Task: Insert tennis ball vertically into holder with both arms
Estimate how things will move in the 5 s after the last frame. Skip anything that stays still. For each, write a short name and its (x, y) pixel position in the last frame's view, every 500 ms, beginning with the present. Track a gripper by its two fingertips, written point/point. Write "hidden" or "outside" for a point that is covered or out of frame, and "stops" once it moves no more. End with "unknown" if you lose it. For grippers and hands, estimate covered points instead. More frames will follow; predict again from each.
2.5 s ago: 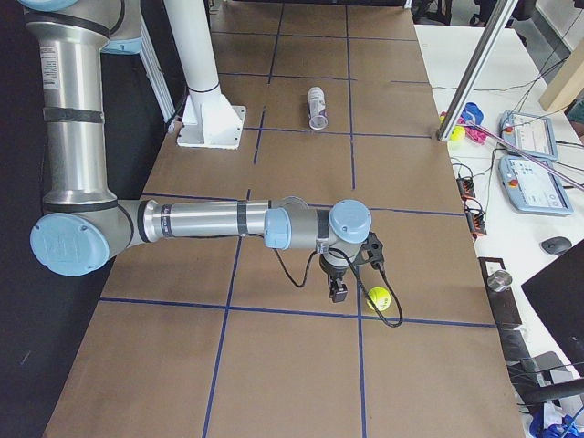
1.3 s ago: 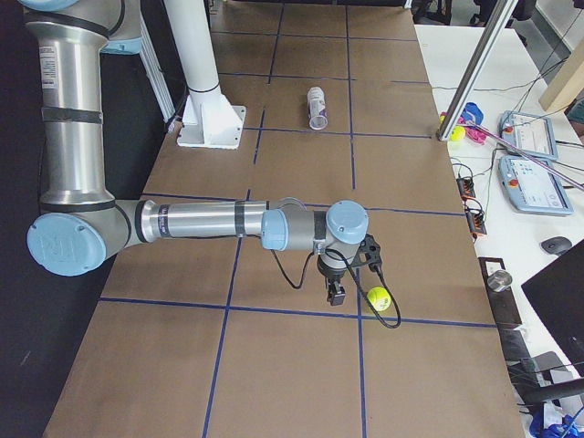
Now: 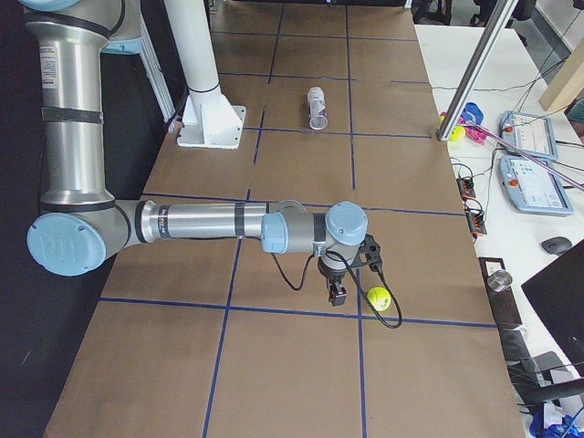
robot's left gripper: (335, 11)/(328, 15) (345, 24)/(334, 27) (348, 47)/(334, 50) (334, 76)/(318, 78) (331, 91)/(313, 95) (328, 99)/(308, 104) (323, 105)/(303, 110) (322, 112)/(303, 116) (323, 115)/(304, 120) (323, 117)/(304, 121) (325, 119)/(307, 124)

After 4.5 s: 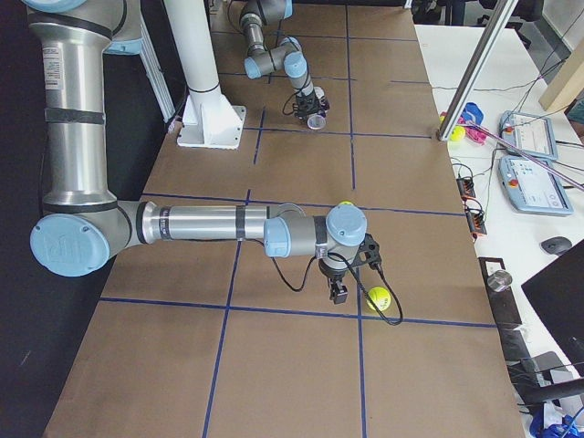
clear tennis ball can: (317, 108) (317, 108) (317, 108) (318, 107) (323, 104) (327, 101) (330, 99) (329, 102) (325, 105) (323, 108) (321, 110)
robot's left gripper: (323, 117)/(304, 122) (325, 119)/(307, 124) (324, 119)/(307, 124) (325, 122)/(310, 126) (335, 117)/(319, 123) (341, 105)/(325, 115) (344, 93)/(328, 101) (342, 92)/(327, 99) (338, 94)/(323, 100) (334, 98)/(320, 104) (333, 99)/(319, 105)
robot's right gripper: (324, 267)/(334, 296) (324, 267)/(333, 296) (323, 267)/(333, 296) (323, 267)/(333, 296) (323, 267)/(333, 296) (325, 262)/(335, 291) (335, 234)/(342, 261) (341, 214)/(349, 240) (353, 198)/(359, 223) (357, 193)/(363, 215) (352, 196)/(359, 218)

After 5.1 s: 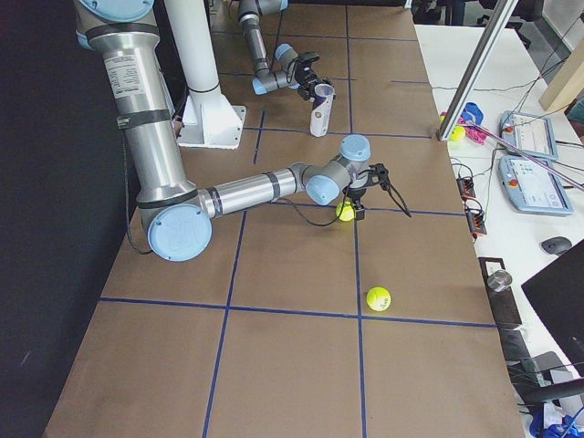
yellow tennis ball: (346, 211) (346, 211) (346, 211) (346, 199) (345, 158) (339, 117) (324, 83) (326, 79) hidden hidden hidden
robot's right gripper: (351, 197)/(358, 218) (345, 197)/(352, 217) (341, 203)/(349, 222) (345, 203)/(351, 219) (350, 158)/(355, 172) (333, 97)/(333, 111) (326, 75)/(325, 90) (330, 72)/(328, 86) (329, 74)/(328, 88) (329, 70)/(327, 90) (338, 97)/(339, 116)

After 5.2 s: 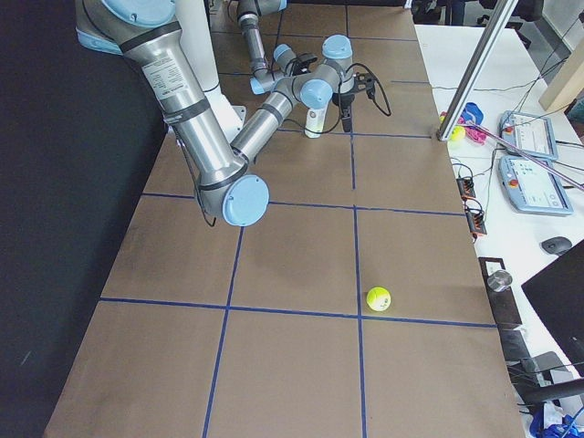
yellow tennis ball: (379, 298) (379, 298) (379, 298) (379, 298) (379, 298) (379, 298) (380, 273) (381, 246) (376, 213) (349, 161) (323, 110)
robot's right gripper: (345, 114)/(348, 133) (356, 161)/(363, 180) (373, 211)/(383, 231) (376, 256)/(388, 278) (374, 276)/(388, 298) (372, 284)/(387, 304) (371, 292)/(387, 311) (379, 284)/(391, 297) (375, 214)/(384, 227) (337, 141)/(341, 154) (313, 92)/(312, 106)

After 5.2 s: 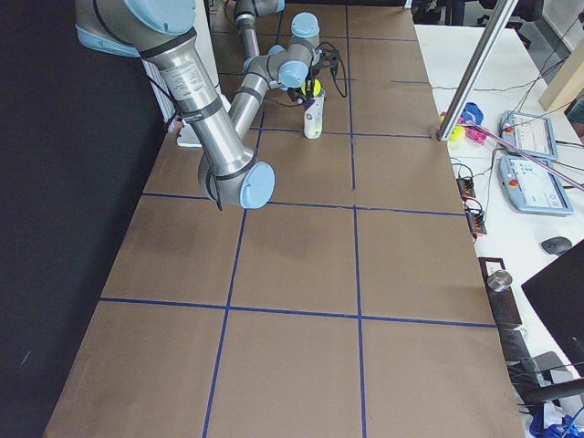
yellow tennis ball: (311, 87) (313, 83) (314, 90) (313, 103) (313, 115) stops
robot's left gripper: (324, 101)/(306, 107) (324, 101)/(306, 107) (323, 102)/(306, 108) (323, 101)/(306, 106) (323, 94)/(305, 99) (328, 83)/(310, 88) (342, 69)/(324, 74) (362, 46)/(350, 51) (378, 41)/(371, 47) (382, 33)/(378, 39) (370, 18)/(368, 25)
robot's right gripper: (313, 82)/(312, 96) (315, 78)/(313, 92) (316, 76)/(314, 94) (319, 74)/(317, 95) (331, 70)/(329, 91) (350, 68)/(347, 92) (364, 85)/(361, 109) (373, 95)/(370, 120) (378, 101)/(376, 126) (385, 115)/(385, 141) (395, 145)/(398, 172)

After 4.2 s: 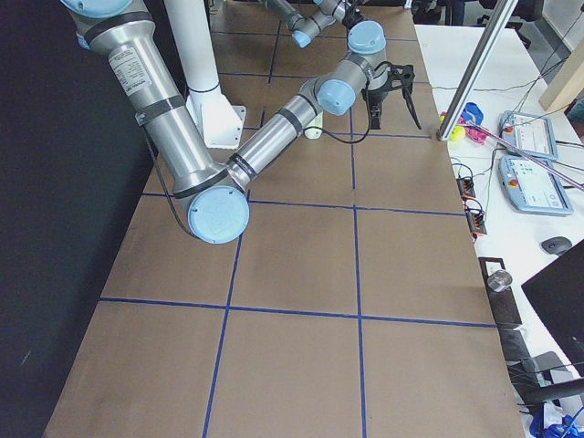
robot's left gripper: (382, 40)/(376, 46) (379, 26)/(376, 32) (362, 15)/(361, 21) outside/(350, 6) outside outside/(335, 0) outside/(328, 0) outside/(326, 1) outside/(326, 1) outside/(326, 1) outside
robot's right gripper: (380, 104)/(378, 128) (392, 127)/(393, 153) (396, 160)/(400, 187) (387, 221)/(393, 250) (354, 268)/(361, 298) (339, 282)/(344, 313) (337, 283)/(342, 314) (341, 279)/(347, 310) (342, 278)/(348, 309) (342, 278)/(347, 309) (337, 271)/(342, 303)

